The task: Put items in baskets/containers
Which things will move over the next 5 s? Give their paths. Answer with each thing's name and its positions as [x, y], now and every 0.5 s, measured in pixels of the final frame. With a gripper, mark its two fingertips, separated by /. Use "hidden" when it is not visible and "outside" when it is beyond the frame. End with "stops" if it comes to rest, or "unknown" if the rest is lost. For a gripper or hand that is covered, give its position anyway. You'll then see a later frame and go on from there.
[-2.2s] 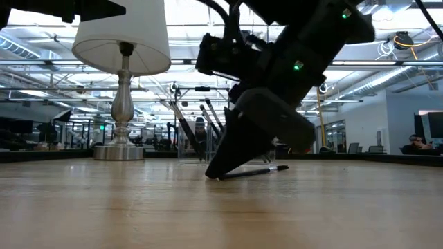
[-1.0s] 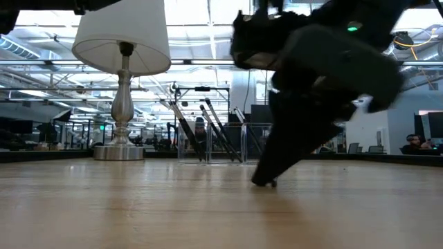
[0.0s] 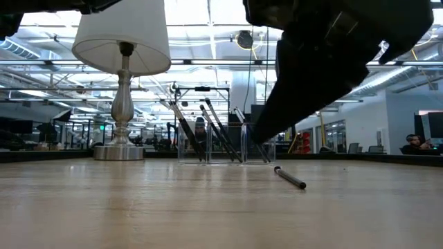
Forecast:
black makeup brush: [290, 178] [294, 177] [306, 178] [320, 178] [320, 178] [323, 178] [324, 176] [313, 173] stops
robot's left gripper: outside outside outside outside outside outside outside outside [140, 5]/[139, 4] [137, 13]/[136, 12] [136, 18]/[134, 18]
robot's right gripper: [257, 134]/[257, 134] [277, 156]/[277, 156] [305, 183]/[305, 183] [331, 196]/[331, 196] [380, 214]/[380, 214] [393, 212]/[393, 212] [386, 199]/[386, 199] [369, 180]/[369, 180] [359, 166]/[359, 166] [263, 63]/[263, 63] [255, 88]/[255, 88]

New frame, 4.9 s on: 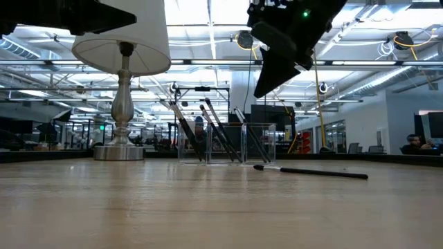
black makeup brush: [311, 172] [311, 172] [311, 172] [311, 172] [311, 172] [311, 172] [313, 172] [316, 170] [258, 115] [239, 33] [244, 18]
robot's left gripper: [136, 19]/[134, 18] [136, 9]/[135, 8] [136, 8]/[135, 8] [136, 5]/[135, 4] [136, 9]/[135, 8] [136, 9]/[135, 8] [136, 9]/[135, 8] [136, 9]/[135, 8] [136, 12]/[135, 12] stops
robot's right gripper: [257, 89]/[257, 89] [253, 84]/[257, 84] [268, 91]/[277, 95] [288, 139]/[303, 142] [270, 133]/[282, 137] [273, 156]/[285, 157] [277, 168]/[287, 166] [281, 167]/[282, 167] [242, 121]/[243, 121] outside outside

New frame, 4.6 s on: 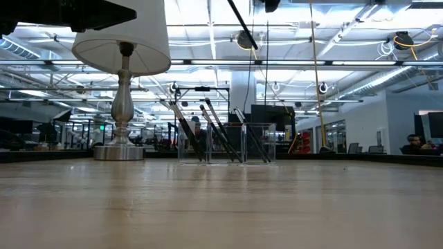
black makeup brush: [238, 15] [246, 19] [252, 23] [252, 23] [249, 27] [249, 27] [249, 31] [238, 50] [240, 68] [245, 85] [251, 102]
robot's right gripper: outside outside outside outside outside outside [241, 5]/[241, 5] [230, 16]/[230, 16] [233, 50]/[233, 50] [238, 60]/[238, 60] [243, 75]/[243, 75]

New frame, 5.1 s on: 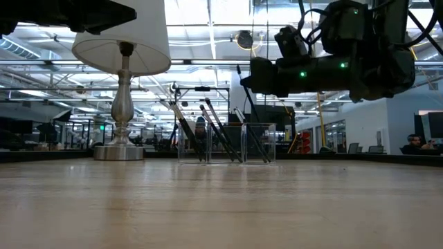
black makeup brush: [251, 103] [252, 115] [252, 125] [252, 129] [252, 129] [251, 130] [254, 134] stops
robot's left gripper: [136, 15]/[134, 13] [136, 14]/[134, 12] [136, 14]/[134, 12] [136, 14]/[134, 12] [136, 13]/[134, 12] [136, 13]/[134, 12] [136, 14]/[134, 12] [129, 22]/[130, 23] [104, 2]/[101, 1] [119, 18]/[119, 18] [113, 11]/[113, 11]
robot's right gripper: [244, 77]/[244, 77] [245, 91]/[245, 91] [245, 101]/[245, 101] [246, 107]/[246, 107] [246, 107]/[246, 107] [242, 107]/[243, 107] [240, 100]/[244, 101] [243, 60]/[246, 60] [264, 25]/[264, 25] [267, 28]/[267, 28] [313, 24]/[313, 24]

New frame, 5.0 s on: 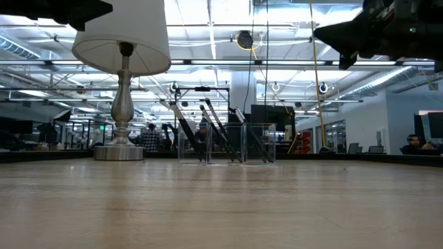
robot's left gripper: [113, 11]/[113, 11] [119, 26]/[119, 26] [107, 33]/[107, 32] [107, 52]/[107, 52] [109, 53]/[109, 52] [110, 57]/[108, 56] stops
robot's right gripper: [314, 23]/[314, 23] outside [343, 14]/[343, 14] [331, 40]/[331, 40] [329, 41]/[329, 41] stops

